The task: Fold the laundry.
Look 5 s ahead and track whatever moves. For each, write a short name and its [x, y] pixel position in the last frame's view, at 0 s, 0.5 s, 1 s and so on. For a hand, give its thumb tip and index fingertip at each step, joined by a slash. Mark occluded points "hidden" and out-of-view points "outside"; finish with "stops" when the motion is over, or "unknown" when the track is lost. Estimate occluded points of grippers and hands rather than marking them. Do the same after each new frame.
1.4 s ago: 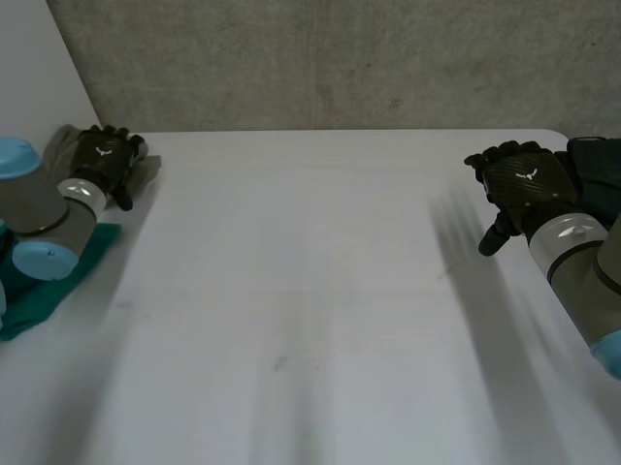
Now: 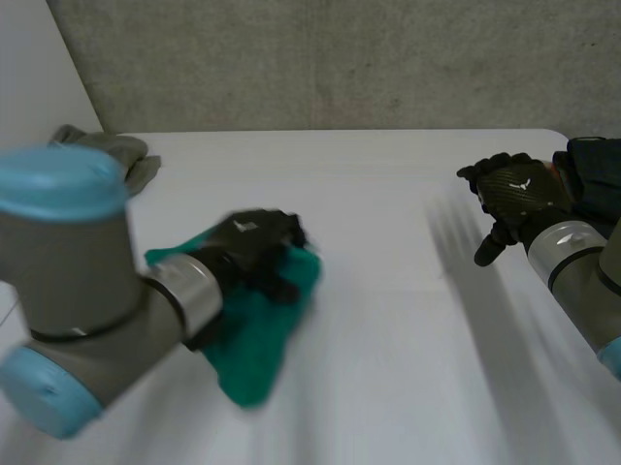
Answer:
green towel: [238, 300] [277, 327] [277, 327] [277, 327] [310, 331] [344, 335] [378, 339] [389, 332] [399, 328] [357, 205] [323, 163]
left robot hand: [291, 294]/[303, 243] [193, 299]/[234, 209] [180, 298]/[217, 214] [146, 237]/[168, 135] [167, 267]/[195, 173] [188, 297]/[223, 212] [209, 326]/[250, 250] [221, 320]/[257, 254] [237, 316]/[269, 265] [187, 240]/[207, 211] [138, 239]/[160, 196]
right robot hand: [480, 261]/[459, 173] [444, 305]/[406, 218] [357, 393]/[304, 311] [367, 172]/[345, 137] [379, 231]/[342, 181] [391, 289]/[339, 225] [403, 347]/[336, 269] [410, 276]/[370, 224] [474, 240]/[446, 198] [538, 170]/[517, 136] [563, 193]/[532, 145]

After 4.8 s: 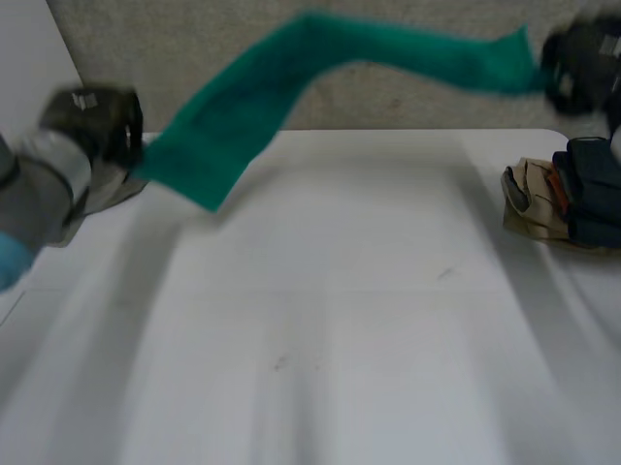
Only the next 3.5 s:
green towel: [310, 82] [342, 285] [357, 289] [373, 294] [388, 298] [376, 310] [342, 312] [342, 312]
left robot hand: [130, 165]/[139, 150] [149, 352]/[191, 265] [155, 331]/[190, 248] [160, 310]/[189, 231] [166, 289]/[187, 214] [160, 292]/[183, 208] [178, 296]/[206, 208] [258, 326]/[290, 234]
right robot hand: [561, 105]/[546, 78] [566, 326]/[510, 246] outside outside outside [286, 264]/[258, 281] [373, 324]/[337, 284] [428, 352]/[394, 286]

